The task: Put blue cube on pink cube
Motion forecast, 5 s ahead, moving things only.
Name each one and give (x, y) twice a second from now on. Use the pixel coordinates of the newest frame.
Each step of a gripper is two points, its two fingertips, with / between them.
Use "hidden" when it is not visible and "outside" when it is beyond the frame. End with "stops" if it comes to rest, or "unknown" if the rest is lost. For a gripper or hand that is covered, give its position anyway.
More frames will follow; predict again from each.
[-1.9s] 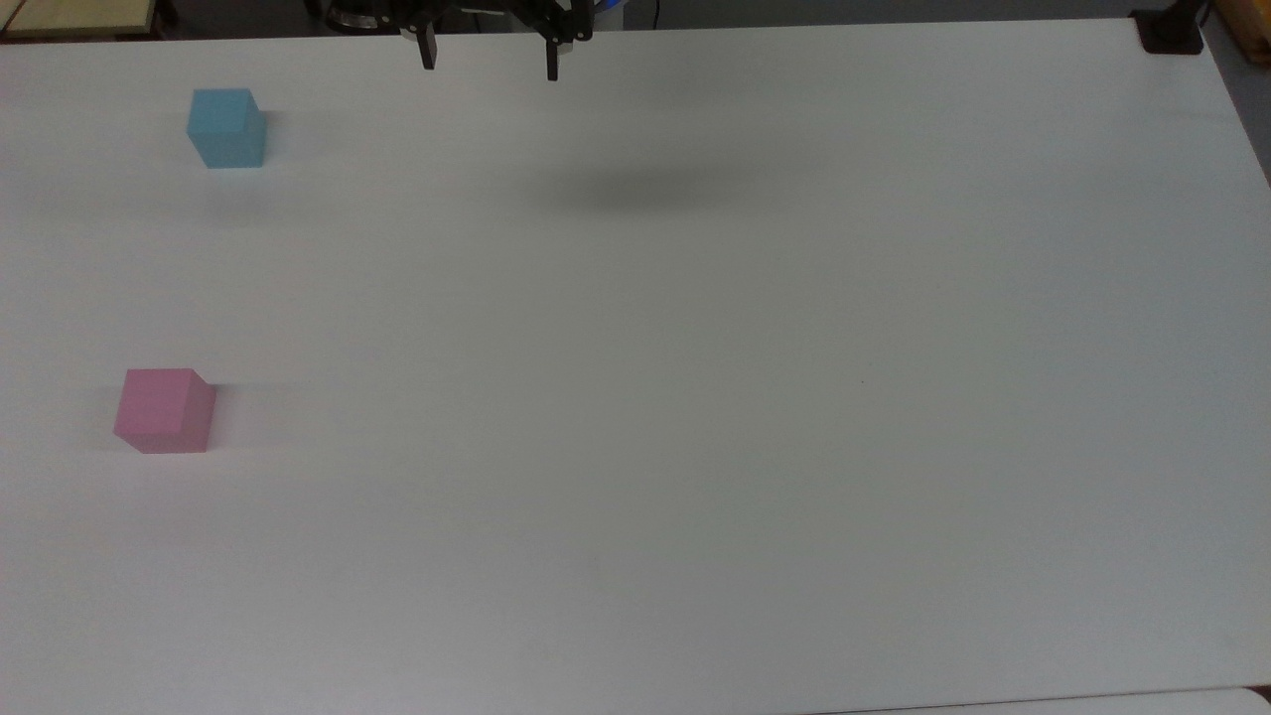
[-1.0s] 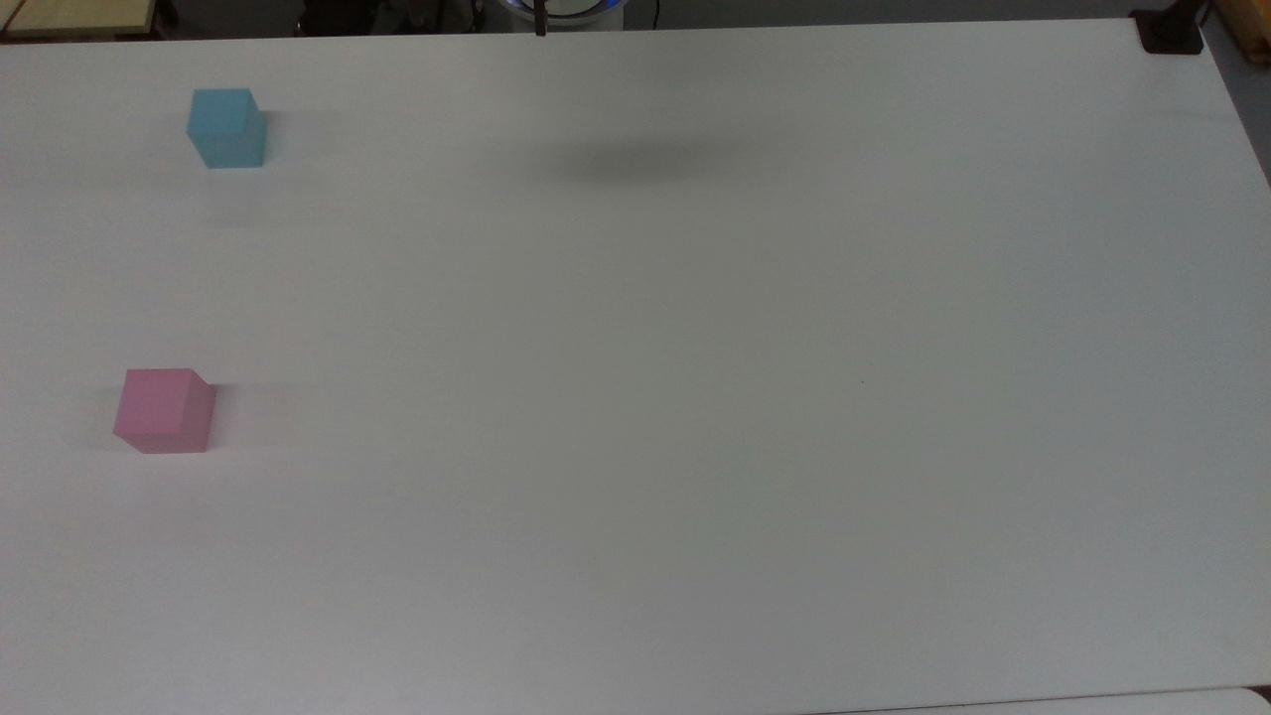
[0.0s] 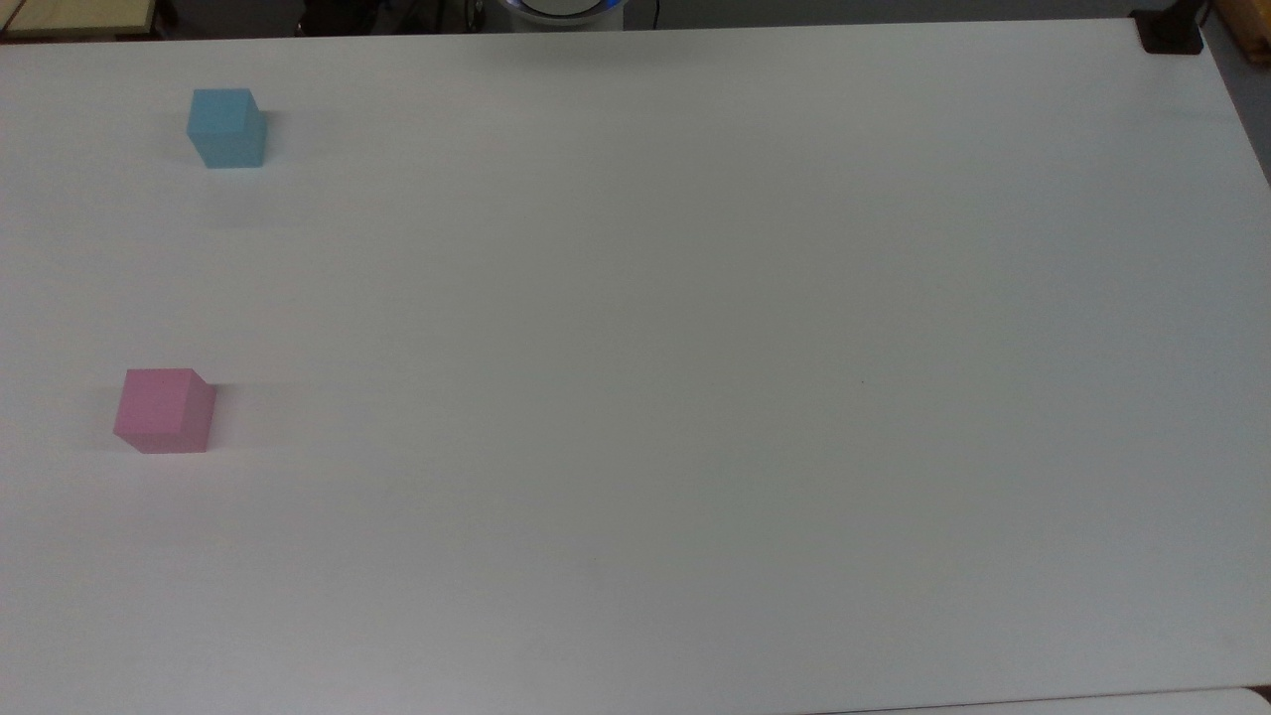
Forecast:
blue cube: (226, 127) (226, 127) (226, 127) (226, 127) (227, 127) (228, 127) (221, 123) (175, 56) (140, 6) (121, 40) (114, 139)
gripper: outside outside outside (146, 34)/(236, 45) (181, 99)/(264, 108) (199, 121)/(277, 129) (205, 121)/(256, 127) (151, 56)/(208, 62) outside (89, 18)/(162, 21) (88, 141)/(161, 141)

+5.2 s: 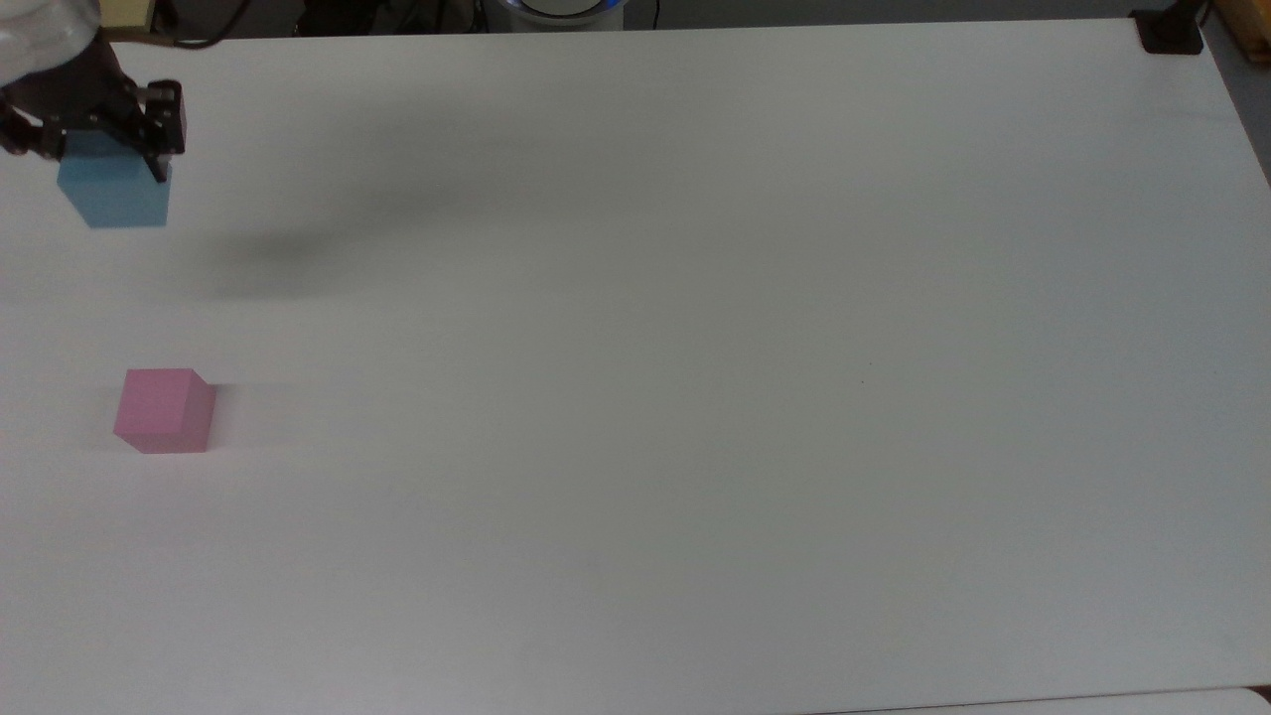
blue cube: (113, 177) (121, 274) (133, 333) (140, 358) (142, 370) (138, 373) stops
gripper: (85, 174)/(158, 174) (93, 272)/(165, 277) (108, 326)/(177, 331) (116, 349)/(183, 356) (117, 358)/(184, 367) (109, 365)/(176, 374) (106, 368)/(178, 378) (92, 362)/(183, 375) (70, 352)/(174, 367) (96, 305)/(210, 321) (304, 193)/(421, 212)

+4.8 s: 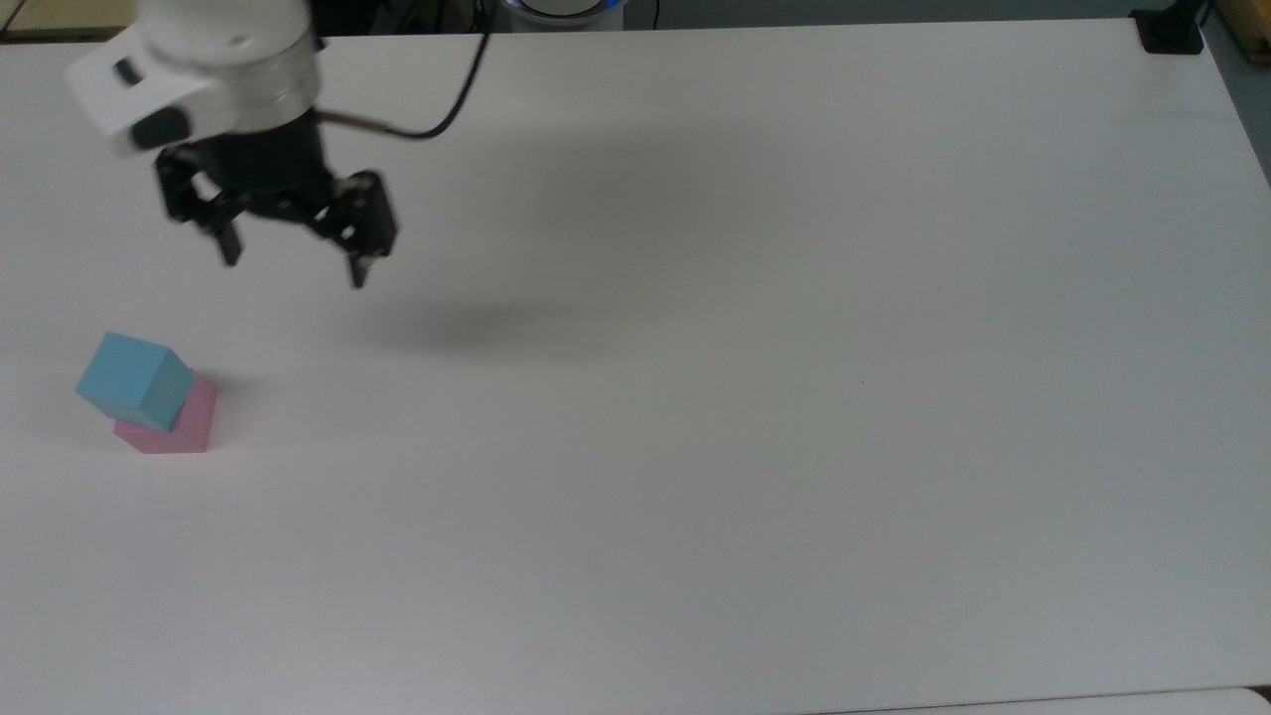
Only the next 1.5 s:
gripper: (242, 255)/(356, 276) (400, 82)/(518, 97) (428, 70)/(545, 81) (486, 66)/(602, 76)

